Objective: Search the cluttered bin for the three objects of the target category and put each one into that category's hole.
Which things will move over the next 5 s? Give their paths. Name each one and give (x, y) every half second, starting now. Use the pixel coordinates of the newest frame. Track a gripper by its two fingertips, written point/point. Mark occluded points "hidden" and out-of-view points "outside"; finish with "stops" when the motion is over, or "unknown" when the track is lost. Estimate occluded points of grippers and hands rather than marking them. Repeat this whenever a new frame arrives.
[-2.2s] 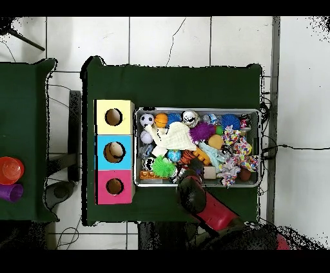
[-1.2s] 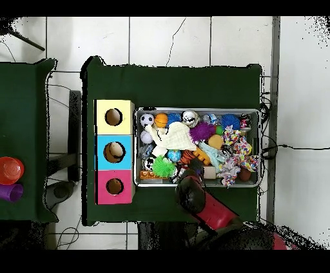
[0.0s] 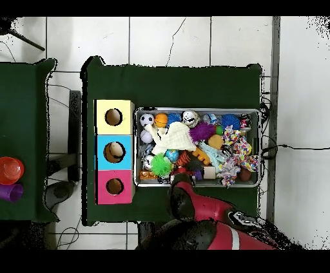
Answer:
orange striped tiger toy: (184, 160) (182, 161) (182, 162) (182, 161) (179, 162) (179, 163) (179, 169) (178, 181) (175, 191) (171, 200) (163, 207)
purple plastic cup: (10, 193) (10, 193) (10, 193) (10, 193) (10, 193) (10, 193) (10, 193) (10, 195) (11, 192) (11, 187) (11, 185)
gripper: (179, 167)/(188, 167) (178, 166)/(187, 164) (177, 165)/(186, 162) (176, 165)/(183, 163) (178, 164)/(178, 164) (178, 164)/(178, 164) (180, 171)/(180, 171) (179, 187)/(179, 187) (174, 195)/(175, 195) (171, 206)/(171, 206) (164, 212)/(164, 212)

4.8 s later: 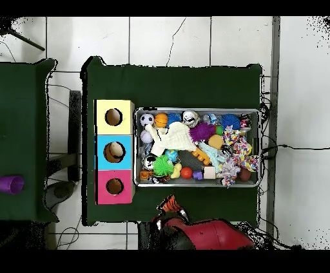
orange striped tiger toy: (169, 205) (158, 210) (149, 216) (145, 223) (138, 234) (131, 243) (129, 244) (128, 246) (127, 249) (122, 252) (118, 253)
gripper: (168, 210)/(168, 210) (159, 214)/(159, 214) (149, 222)/(149, 222) (147, 228)/(147, 228) (140, 239)/(140, 239) (132, 246)/(132, 246) (130, 247)/(130, 247) (128, 252)/(128, 252) (127, 254)/(127, 254) (124, 257)/(124, 257) (120, 258)/(120, 258)

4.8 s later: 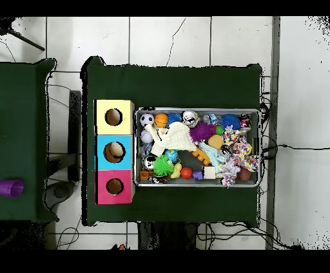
orange striped tiger toy: (120, 253) (117, 251) (116, 243) (115, 234) (114, 229) (111, 226) (108, 222) (105, 219) (104, 215) stops
gripper: (121, 258)/(122, 258) (118, 256)/(119, 256) (117, 246)/(118, 246) (116, 236)/(116, 236) (116, 232)/(116, 231) (115, 231)/(115, 231) (110, 226)/(110, 226) (106, 221)/(106, 221) (106, 217)/(106, 217) stops

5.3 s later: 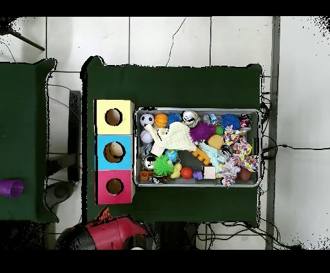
orange striped tiger toy: (104, 216) (98, 213) (97, 213) (101, 208) (102, 201) hidden hidden hidden hidden hidden (112, 183)
gripper: (106, 222)/(107, 221) (101, 220)/(101, 220) (98, 220)/(98, 220) (103, 215)/(103, 215) (103, 206)/(103, 206) (102, 200)/(102, 200) (100, 198)/(101, 198) (101, 198)/(101, 198) (101, 198)/(101, 198) (102, 197)/(102, 197) (117, 190)/(117, 190)

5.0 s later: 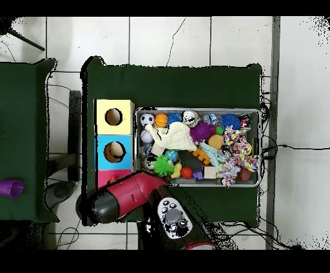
orange striped tiger toy: (112, 183) (120, 182) (118, 184) (114, 187) (114, 188) (114, 188) (113, 188) (113, 187) hidden hidden hidden
gripper: (115, 191)/(115, 191) (129, 187)/(129, 187) (125, 189)/(125, 189) (115, 197)/(115, 196) stops

